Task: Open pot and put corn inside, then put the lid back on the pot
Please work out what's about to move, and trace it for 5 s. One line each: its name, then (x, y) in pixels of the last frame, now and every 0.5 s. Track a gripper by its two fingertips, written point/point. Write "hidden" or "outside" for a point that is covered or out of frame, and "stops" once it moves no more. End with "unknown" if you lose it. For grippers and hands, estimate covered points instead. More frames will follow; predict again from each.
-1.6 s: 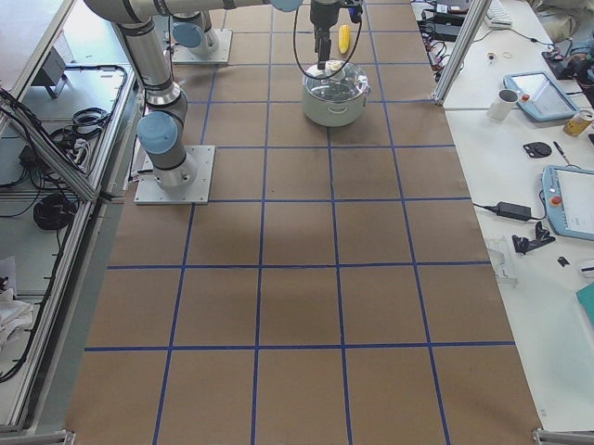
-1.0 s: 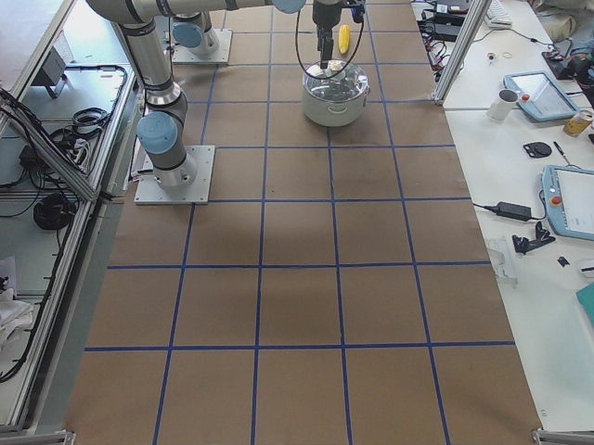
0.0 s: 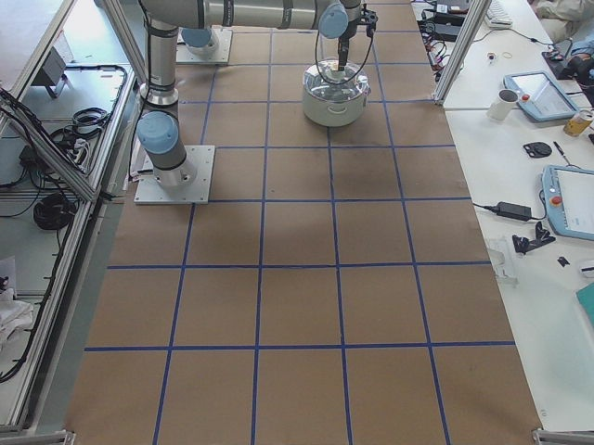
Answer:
glass pot lid: (336, 80) (336, 80) (336, 80) (337, 77) (338, 77) (344, 97) (350, 116) (351, 124) stops
robot's left gripper: outside (334, 9)/(354, 11) (335, 22)/(354, 25) (333, 27)/(351, 31) (333, 29)/(351, 33) (332, 32)/(349, 36) (334, 33)/(352, 37) (335, 37)/(353, 40) (339, 41)/(349, 43) (345, 27)/(354, 27) (350, 21)/(358, 20)
robot's right gripper: (342, 56)/(341, 71) (342, 63)/(340, 78) (338, 65)/(336, 79) (337, 69)/(336, 77) (340, 63)/(339, 72) (349, 76)/(351, 85) (353, 99)/(356, 110) (350, 110)/(353, 121) stops

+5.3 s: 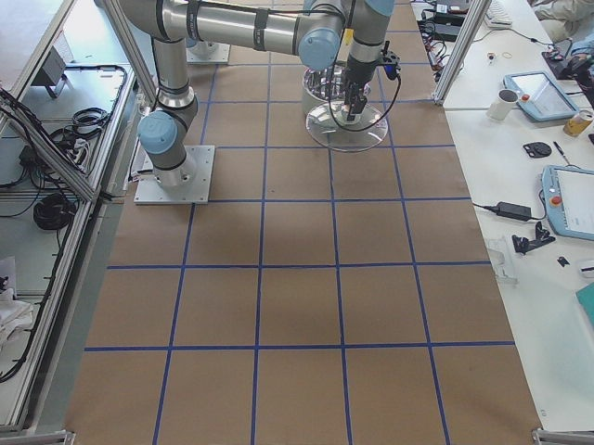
glass pot lid: (347, 126) (347, 126) (347, 125) (347, 125) (347, 124) (346, 113) (343, 95) (341, 78) (341, 73) stops
yellow corn cob: (345, 36) (341, 54) (338, 71) (338, 78) (338, 86) stops
robot's left gripper: (349, 30)/(357, 30) (347, 49)/(355, 48) (337, 67)/(345, 66) (337, 76)/(345, 75) (330, 74)/(351, 71) (333, 63)/(351, 64) (351, 24)/(360, 31) outside/(352, 5) outside outside outside
robot's right gripper: (347, 110)/(351, 121) (348, 110)/(351, 121) (348, 110)/(350, 120) (347, 109)/(350, 120) (347, 109)/(350, 120) (347, 103)/(349, 113) (343, 80)/(344, 89) (343, 63)/(342, 73) (346, 61)/(344, 71) (344, 58)/(341, 68) (341, 61)/(339, 71)

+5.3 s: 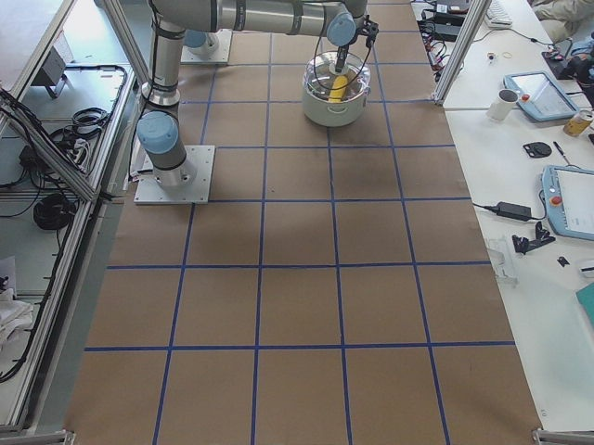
robot's right gripper: (341, 63)/(339, 73) (340, 65)/(338, 74) (338, 67)/(336, 76) (338, 67)/(336, 76) (338, 67)/(336, 77) (344, 58)/(341, 76) (350, 61)/(352, 81) (329, 51)/(332, 69) (320, 46)/(324, 62) stops

